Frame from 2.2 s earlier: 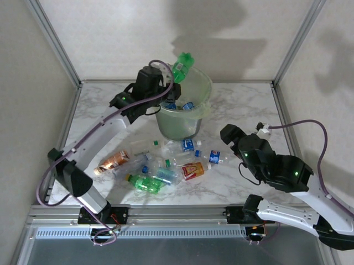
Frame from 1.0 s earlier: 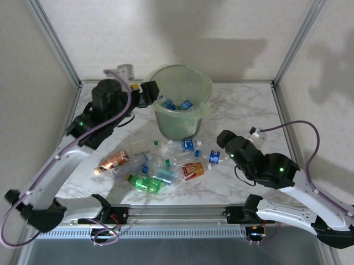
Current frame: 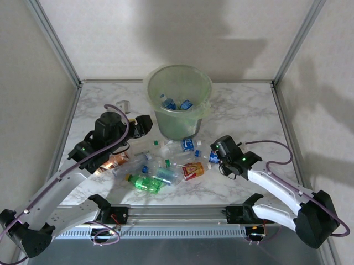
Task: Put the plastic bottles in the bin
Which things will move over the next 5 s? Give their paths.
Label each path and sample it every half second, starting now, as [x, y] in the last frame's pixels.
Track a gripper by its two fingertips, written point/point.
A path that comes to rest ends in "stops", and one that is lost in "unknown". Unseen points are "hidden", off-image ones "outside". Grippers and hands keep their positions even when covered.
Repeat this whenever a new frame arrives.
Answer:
clear Pepsi bottle: [213, 157] [213, 156] [215, 153] [218, 150] [220, 147] [210, 139] [201, 130] [198, 127] [194, 124] [183, 98] [174, 72]
robot's left gripper: [135, 120]/[149, 117] [136, 121]/[150, 119] [137, 121]/[151, 119] [137, 121]/[151, 119] [138, 120]/[153, 119] [174, 136]/[185, 139] [181, 141]/[190, 145] [185, 144]/[190, 147] [184, 141]/[187, 143] [174, 120]/[178, 122] [166, 85]/[172, 85]
robot's right gripper: [215, 148]/[224, 164] [216, 148]/[221, 165] [219, 149]/[223, 165] [221, 146]/[225, 159] [227, 138]/[232, 149] [219, 122]/[225, 129] [205, 118]/[211, 124] [202, 117]/[208, 122] [201, 115]/[209, 123] [222, 109]/[234, 119] [222, 118]/[235, 128]

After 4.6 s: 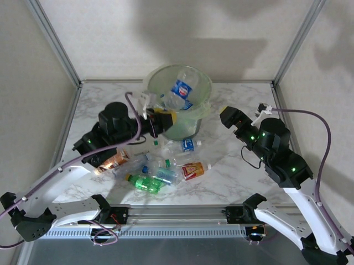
clear Pepsi bottle: [180, 91] [172, 67] [174, 77] [184, 105] stops
robot's left gripper: [171, 112]/[176, 114] [166, 87]/[172, 86] [165, 90]/[173, 90] [160, 86]/[175, 85] [123, 97]/[140, 92] [117, 126]/[131, 120] [121, 138]/[133, 132] [124, 138]/[135, 133] [126, 138]/[138, 133] stops
robot's right gripper: [223, 110]/[235, 120] [222, 118]/[235, 129] [222, 121]/[235, 132] [221, 121]/[234, 132] [215, 129]/[228, 139] [194, 148]/[209, 156] [190, 158]/[207, 166] [192, 162]/[207, 173] [195, 162]/[207, 174] [191, 162]/[202, 174] [192, 162]/[202, 174]

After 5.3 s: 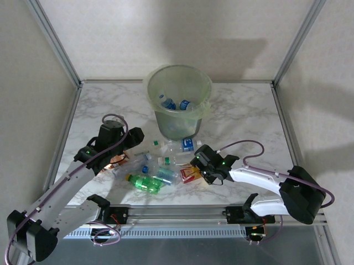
bottle with red and gold label: [192, 174] [192, 175] [192, 173] [195, 142] [199, 103] [185, 87] [177, 90] [171, 97] [166, 103] stops
robot's left gripper: [129, 137]/[140, 132] [130, 138]/[141, 133] [130, 138]/[141, 133] [130, 138]/[141, 133] [130, 137]/[141, 132] [127, 136]/[138, 131] [122, 136]/[134, 130] [108, 143]/[120, 134] [107, 160]/[118, 149] [102, 168]/[109, 153] [101, 171]/[105, 157]
robot's right gripper: [194, 165]/[204, 176] [195, 166]/[204, 176] [196, 165]/[203, 173] [201, 150]/[208, 158] [209, 94]/[219, 101] [189, 68]/[200, 73] [175, 72]/[192, 78] [167, 81]/[186, 84] [165, 117]/[184, 117] [169, 125]/[186, 126] [169, 126]/[186, 127]

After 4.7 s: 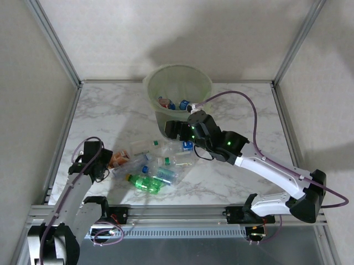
brown coffee bottle: [113, 162] [112, 162] [115, 158] [121, 145] [128, 130] [135, 114] [141, 108] [150, 101] [166, 88] [173, 95] [177, 105]
robot's left gripper: [101, 170]/[106, 155] [101, 169]/[105, 157] [102, 160]/[104, 153] [101, 140]/[102, 134] [114, 114]/[115, 108] [126, 98]/[125, 95] [138, 95]/[136, 93] [141, 95]/[138, 91] [139, 92]/[137, 81] [119, 109]/[129, 97] [112, 124]/[125, 113]
robot's right gripper: [168, 125]/[186, 126] [169, 126]/[187, 127] [170, 126]/[188, 127] [162, 135]/[180, 133] [135, 135]/[153, 130] [139, 123]/[152, 122] [139, 120]/[146, 120] [142, 121]/[148, 121] [155, 108]/[162, 109] [178, 83]/[190, 86] [173, 80]/[191, 82]

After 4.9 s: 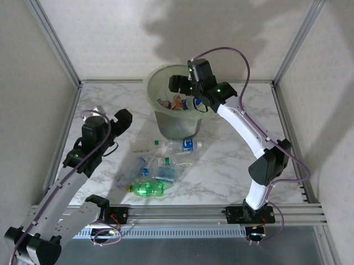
clear bluish bottle: [132, 172] [132, 172] [132, 172] [132, 172] [131, 173] [125, 175] [122, 175] [121, 156] [120, 136] [127, 118] [162, 100]
robot's left gripper: [114, 123]/[127, 112] [112, 135]/[125, 125] [122, 154]/[135, 148] [129, 157]/[146, 155] [129, 162]/[145, 160] [118, 167]/[133, 161] [115, 165]/[128, 158] [114, 163]/[123, 158] [112, 150]/[121, 144] [109, 89]/[116, 81] [156, 59]/[162, 51]
robot's right gripper: [174, 83]/[191, 85] [164, 92]/[184, 92] [170, 125]/[189, 123] [174, 126]/[193, 125] [177, 127]/[196, 126] [177, 127]/[196, 127] [177, 128]/[196, 127] [176, 128]/[196, 127] [177, 127]/[196, 127] [182, 124]/[201, 125] [196, 131]/[213, 133]

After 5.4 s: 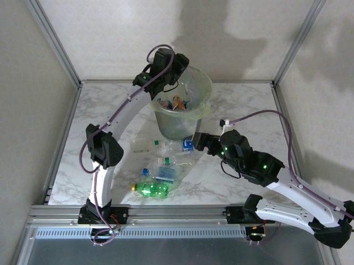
clear bluish bottle: [190, 85] [188, 98] stops
green bottle with yellow cap: [151, 190] [151, 190] [151, 190] [151, 190] [151, 190] [151, 190] [149, 186] [144, 174] [167, 122] [185, 80] [175, 90]
robot's left gripper: [178, 72]/[186, 61] [176, 68]/[185, 56] [123, 82]/[136, 70] [117, 142]/[129, 132] [120, 145]/[132, 136] [120, 148]/[131, 139] [119, 150]/[129, 140] [117, 149]/[128, 139] [118, 148]/[128, 138] [119, 148]/[129, 139] [121, 152]/[132, 143]
robot's right gripper: [196, 134]/[215, 137] [201, 131]/[220, 134] [185, 138]/[203, 140] [154, 181]/[169, 170] [144, 197]/[154, 182] [149, 199]/[156, 184] [150, 195]/[156, 184] [142, 180]/[149, 170] [161, 126]/[173, 122] [181, 77]/[193, 80] [169, 79]/[184, 84]

